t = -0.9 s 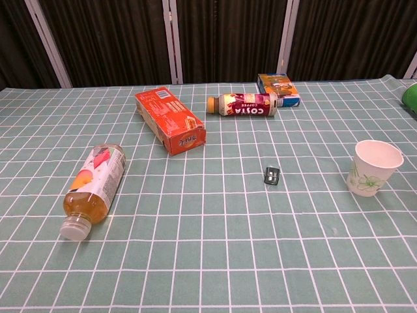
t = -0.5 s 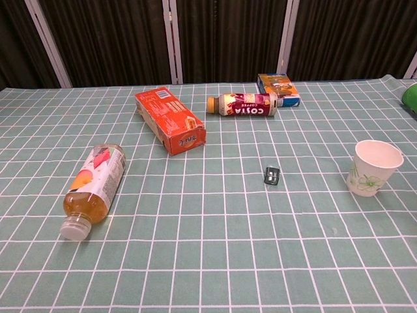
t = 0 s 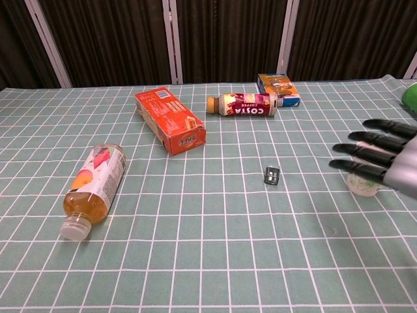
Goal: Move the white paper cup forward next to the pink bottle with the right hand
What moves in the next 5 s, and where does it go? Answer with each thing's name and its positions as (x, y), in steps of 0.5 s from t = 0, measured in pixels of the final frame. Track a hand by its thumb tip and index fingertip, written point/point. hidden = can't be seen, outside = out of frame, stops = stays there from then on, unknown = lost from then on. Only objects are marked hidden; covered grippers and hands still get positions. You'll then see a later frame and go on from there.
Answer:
white paper cup with green flower print: (373, 168) (373, 168) (373, 168) (369, 169) (350, 165) (342, 172) (348, 180) (353, 188) (355, 192) (353, 191) (340, 180)
five-fingered robot hand: (390, 185)/(329, 163) (351, 198)/(290, 178) (367, 190)/(318, 168) (369, 188)/(331, 171) (356, 179)/(319, 157) (344, 189)/(313, 160) (367, 202)/(312, 155) (374, 210)/(305, 165) (362, 209)/(299, 186) (362, 207)/(307, 189) (345, 198)/(300, 172)

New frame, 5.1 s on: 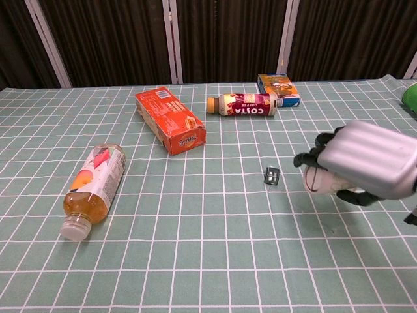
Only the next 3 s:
white paper cup with green flower print: (334, 175) (291, 131) (263, 138) (270, 143) (273, 158) (274, 161) (274, 161)
five-fingered robot hand: (337, 194)/(295, 164) (280, 140)/(267, 106) (253, 147)/(242, 115) (261, 152)/(249, 119) (268, 167)/(253, 118) (309, 156)/(287, 88) (365, 145)/(335, 61)

